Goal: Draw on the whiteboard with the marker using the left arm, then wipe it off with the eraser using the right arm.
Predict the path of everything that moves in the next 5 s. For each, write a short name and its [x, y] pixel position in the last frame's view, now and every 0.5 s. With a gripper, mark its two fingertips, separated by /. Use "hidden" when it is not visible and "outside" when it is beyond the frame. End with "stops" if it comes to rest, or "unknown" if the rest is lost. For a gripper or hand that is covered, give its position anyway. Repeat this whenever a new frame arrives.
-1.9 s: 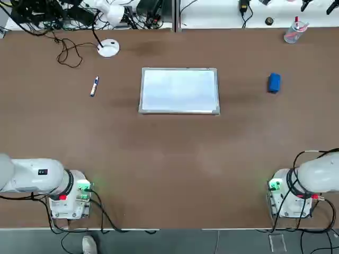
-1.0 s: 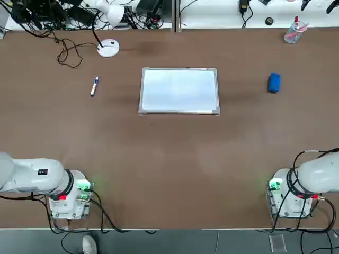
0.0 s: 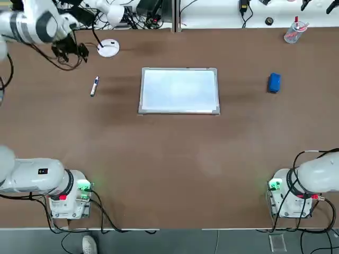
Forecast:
blue and white marker: [94, 86] [94, 86] [94, 86] [94, 86] [94, 86] [95, 86] [95, 86] [104, 82] [115, 77] [135, 72] [163, 69]
left gripper: [67, 61]/[86, 62] [75, 76]/[92, 76] [82, 84]/[96, 84] [86, 88]/[97, 88] [88, 90]/[98, 90] [90, 90]/[98, 90] [92, 89]/[98, 89] [102, 85]/[106, 85] [113, 80]/[117, 79] [133, 75]/[137, 73] [162, 72]/[166, 69]

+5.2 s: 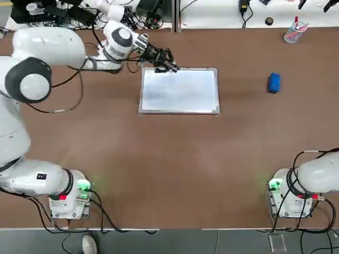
blue and white marker: [174, 69] [184, 74] [189, 78] [190, 80] [191, 82] [191, 83] [189, 82] [188, 80] [186, 79] [183, 80] [179, 81]
left gripper: [174, 71]/[177, 68] [185, 75]/[189, 70] [191, 78]/[193, 74] [193, 80]/[195, 75] [194, 82]/[195, 77] [193, 83]/[195, 79] [192, 82]/[194, 78] [190, 80]/[192, 76] [188, 80]/[190, 75] [185, 81]/[187, 76] [182, 82]/[183, 77]

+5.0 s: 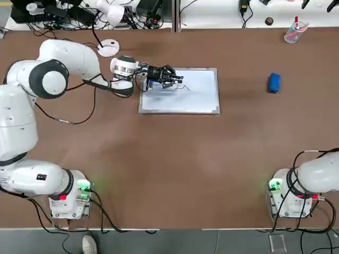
blue and white marker: [179, 81] [177, 75] [175, 66] [159, 58] [138, 59] [119, 62] [109, 68] [99, 74] [96, 79] [96, 83] [97, 84]
left gripper: [182, 82]/[183, 77] [180, 76]/[182, 71] [178, 67]/[181, 62] [160, 60]/[164, 57] [136, 62]/[140, 60] [116, 65]/[121, 64] [106, 71]/[112, 70] [97, 77]/[102, 77] [93, 82]/[98, 82] [93, 86]/[98, 86] [94, 87]/[99, 87]
right gripper: [303, 8]/[328, 12] [306, 8]/[331, 12] [306, 16]/[329, 21] [298, 30]/[320, 35] [286, 42]/[307, 47] [278, 55]/[297, 58] [275, 63]/[293, 65] [272, 71]/[289, 73] [270, 76]/[286, 78] [269, 78]/[285, 80] [268, 82]/[283, 83]

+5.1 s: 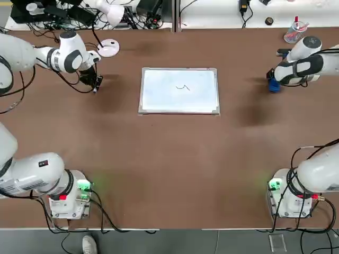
blue eraser: [274, 83] [274, 83] [274, 83] [274, 83] [274, 83] [274, 83] [274, 83] [266, 79] [253, 72] [238, 68] [215, 76]
left gripper: [94, 87]/[100, 87] [94, 88]/[101, 87] [92, 87]/[103, 87] [88, 77]/[103, 77] [81, 53]/[99, 54] [65, 34]/[86, 34] [49, 26]/[72, 25] [43, 25]/[65, 24] [41, 26]/[63, 25] [39, 27]/[62, 26] [40, 30]/[62, 30]
right gripper: [268, 83]/[283, 84] [267, 83]/[282, 85] [267, 83]/[282, 85] [266, 83]/[282, 85] [266, 83]/[282, 85] [267, 84]/[281, 85] [268, 84]/[280, 85] [260, 79]/[272, 80] [247, 71]/[258, 72] [232, 67]/[243, 68] [209, 75]/[221, 76]

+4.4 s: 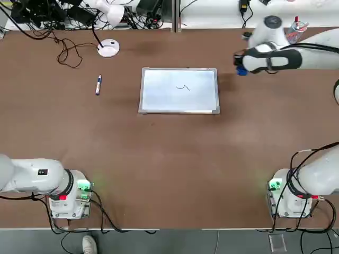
blue eraser: [242, 66] [220, 74] [197, 82] [195, 87] [193, 91] [192, 92] [188, 90] [182, 91] [178, 91] [177, 90] [188, 76]
left gripper: [39, 27]/[61, 25] [40, 29]/[62, 29] [40, 31]/[63, 33] stops
right gripper: [236, 65]/[248, 66] [214, 73]/[225, 74] [191, 81]/[203, 83] [189, 87]/[200, 88] [188, 91]/[199, 92] [187, 92]/[198, 93] [183, 90]/[194, 91] [177, 91]/[188, 92] [172, 91]/[184, 92] [172, 89]/[183, 90] [183, 75]/[194, 76]

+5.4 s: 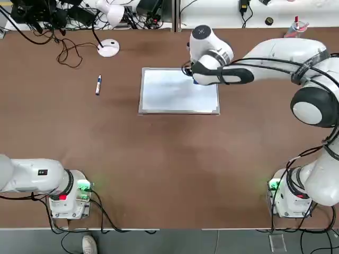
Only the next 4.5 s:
blue eraser: [198, 76] [199, 83] [198, 87] [194, 88] [185, 90] [178, 92] [174, 93] [176, 88] [190, 69] [212, 59]
right gripper: [192, 75]/[204, 76] [193, 82]/[205, 83] [192, 87]/[203, 88] [188, 88]/[199, 89] [180, 90]/[191, 91] [172, 91]/[184, 92] [168, 92]/[180, 93] [171, 88]/[182, 89] [184, 68]/[196, 69] [206, 57]/[218, 58]

